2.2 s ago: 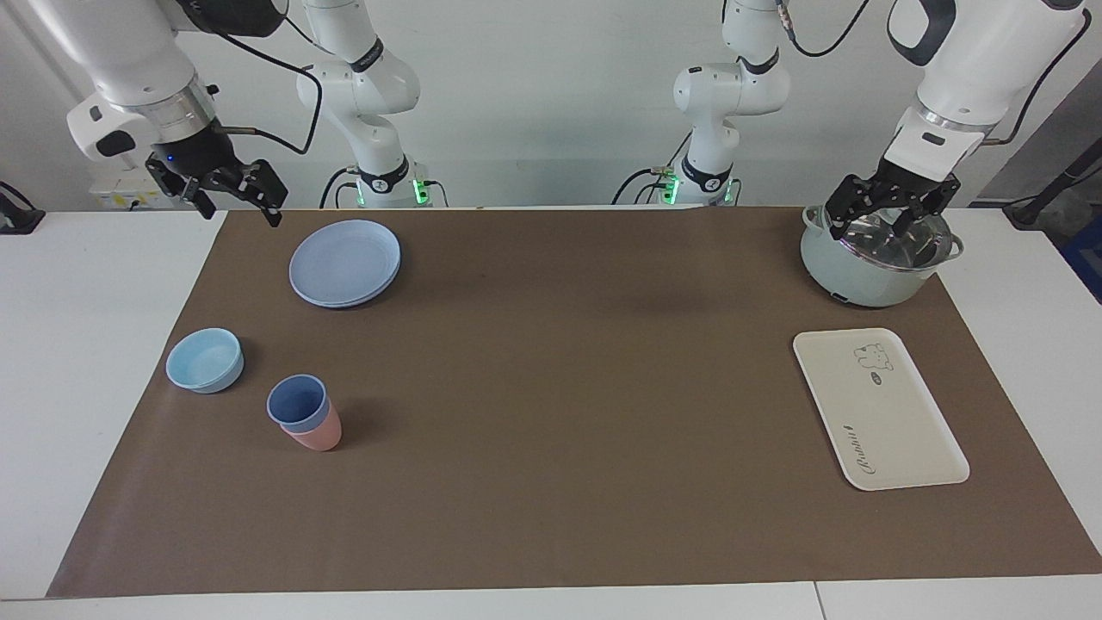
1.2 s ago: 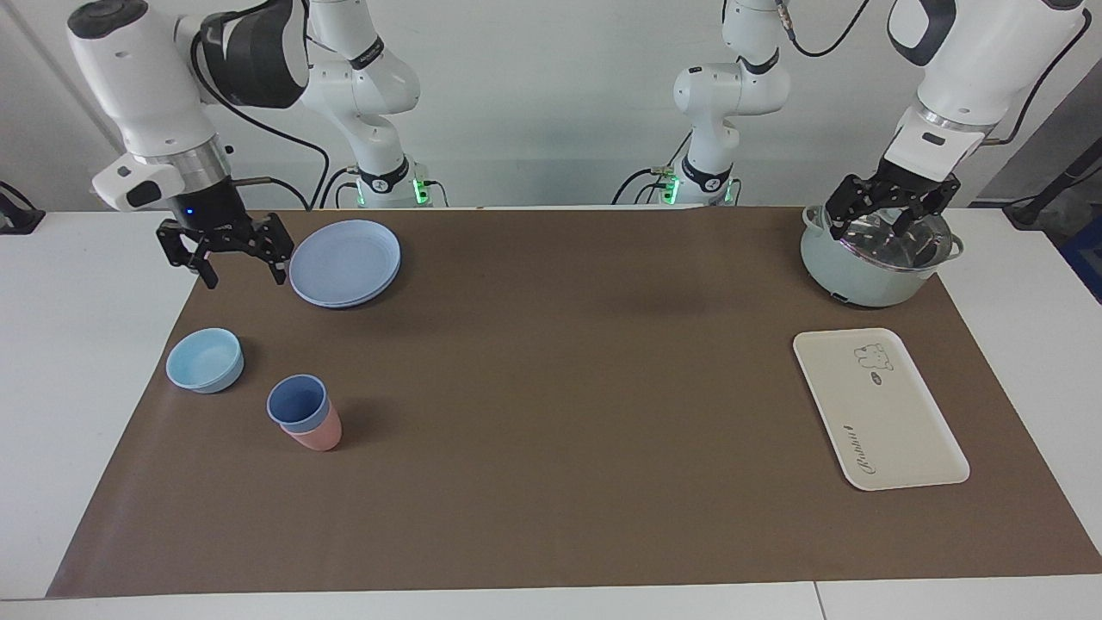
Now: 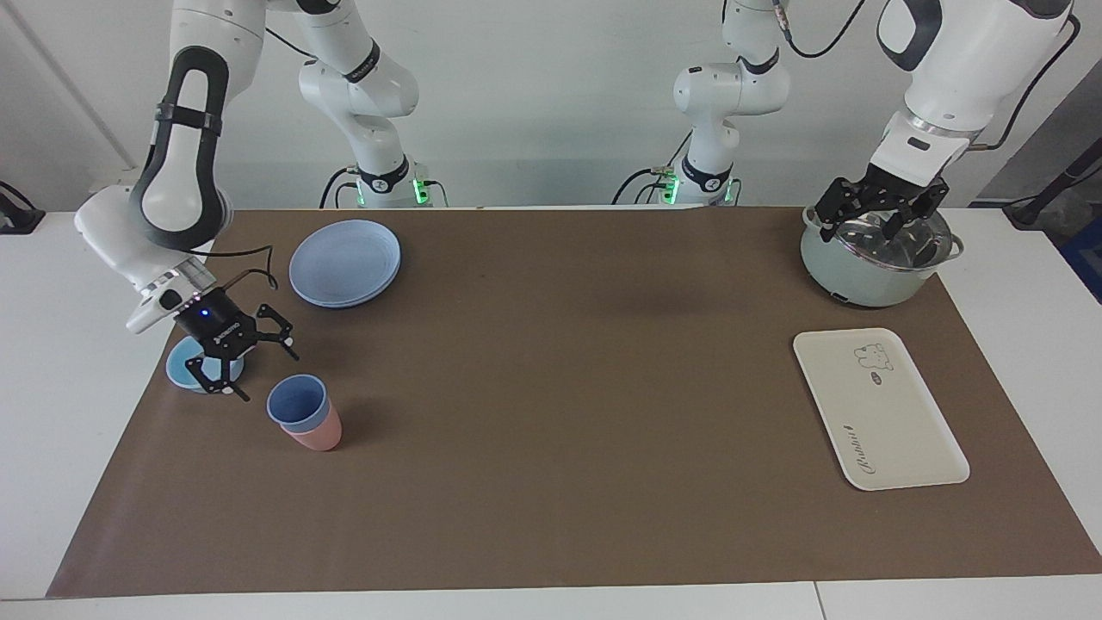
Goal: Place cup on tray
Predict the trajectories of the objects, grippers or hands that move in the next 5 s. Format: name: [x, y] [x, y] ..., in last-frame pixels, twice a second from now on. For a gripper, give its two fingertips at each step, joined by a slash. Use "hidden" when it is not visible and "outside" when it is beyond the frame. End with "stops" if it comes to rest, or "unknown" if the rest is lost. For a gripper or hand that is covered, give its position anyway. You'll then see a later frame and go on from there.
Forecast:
blue cup: [303, 410] [303, 410] [303, 410] [303, 410] [303, 410] [301, 412] [292, 390] [312, 352] [395, 314] [464, 289] [466, 290]
pink cup: [308, 420] [308, 420] [308, 420] [308, 420] [308, 420] [307, 422] [297, 400] [314, 360] [387, 319] [450, 293] [452, 294]
robot's left gripper: [828, 238]/[886, 235] [828, 247]/[886, 244] [831, 256]/[889, 253] [834, 263]/[894, 261] [834, 265]/[894, 262] [832, 272]/[888, 269] [810, 278]/[865, 275] [765, 281]/[814, 282] [631, 330]/[659, 331] [539, 332]/[558, 335] [512, 309]/[529, 313]
robot's right gripper: [254, 401]/[300, 363] [278, 420]/[318, 382] [286, 428]/[328, 389] [284, 434]/[327, 395] [290, 440]/[334, 401] [297, 443]/[337, 408] [286, 427]/[327, 390] [314, 374]/[356, 336] [414, 339]/[451, 307] [444, 316]/[481, 286] [443, 318]/[480, 288]

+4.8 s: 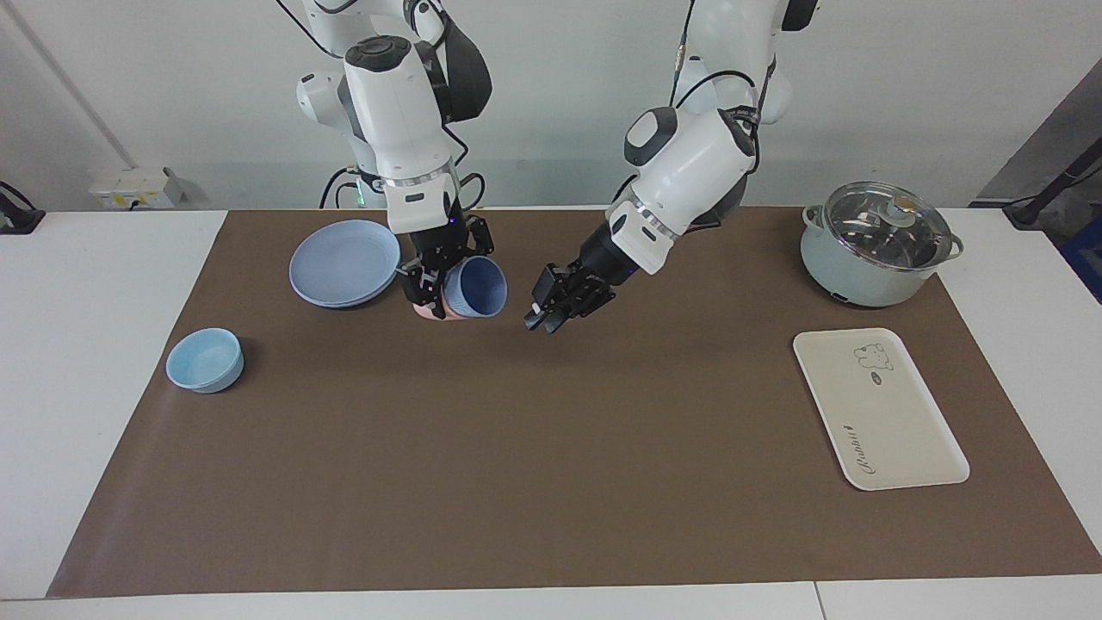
blue cup: [467, 289] [464, 292] [462, 293] [477, 292] [564, 296] [721, 331] [839, 339] [925, 355] [918, 390] [918, 399] [925, 410]
pink cup: [453, 293] [450, 296] [448, 296] [450, 296] [445, 300] [403, 324] [340, 363] [316, 420] [297, 425] stops
robot's left gripper: [523, 318]/[541, 322] [495, 297]/[510, 301] [481, 292]/[491, 296] [489, 295]/[493, 297] [600, 301]/[604, 302] [783, 337]/[787, 337] [925, 340]/[929, 341] [960, 359]/[964, 359] [942, 387]/[945, 386] [943, 391]/[946, 391] [946, 396]/[973, 393]
robot's right gripper: [443, 318]/[480, 288] [442, 320]/[479, 290] [438, 320]/[475, 291] [439, 319]/[476, 289] [437, 321]/[474, 292] [374, 355]/[422, 324] [306, 422]/[353, 385] [290, 447]/[335, 412] [283, 448]/[323, 413] [292, 446]/[331, 411] [269, 433]/[319, 392]

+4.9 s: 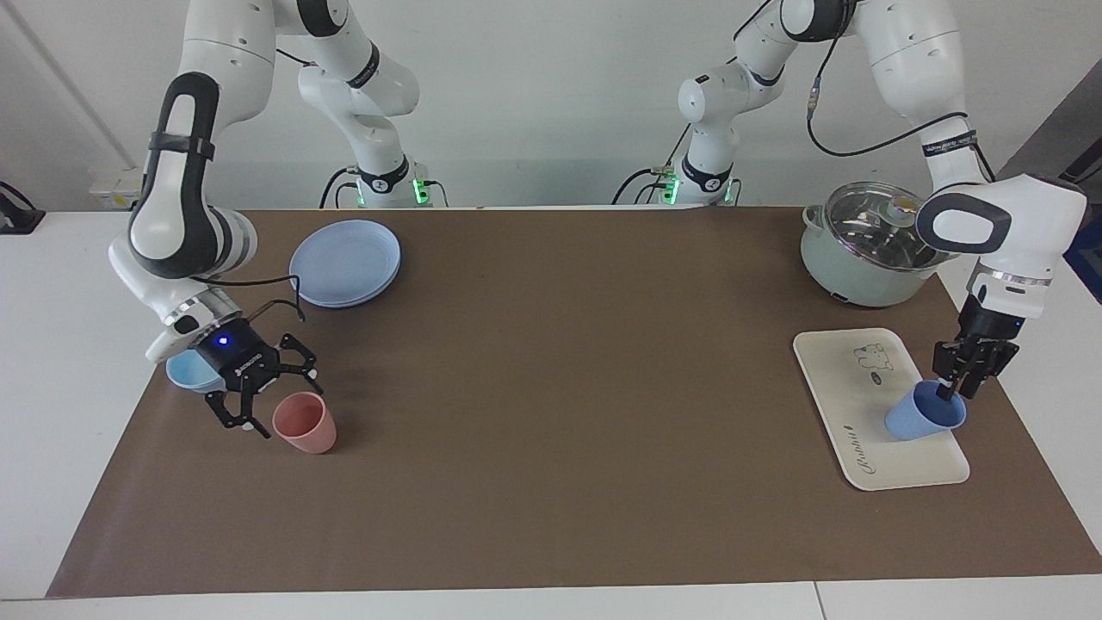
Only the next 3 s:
robot's left gripper: [947, 396]/[967, 394] [943, 384]/[979, 386] [921, 305]/[967, 310] [842, 247]/[904, 251] [842, 256]/[903, 257] [835, 264]/[895, 263] [833, 260]/[893, 259]
robot's right gripper: [273, 438]/[322, 397] [240, 397]/[293, 357] [222, 336]/[283, 304] [295, 294]/[356, 281] [283, 243]/[347, 239] [246, 217]/[313, 216] [255, 221]/[322, 220]

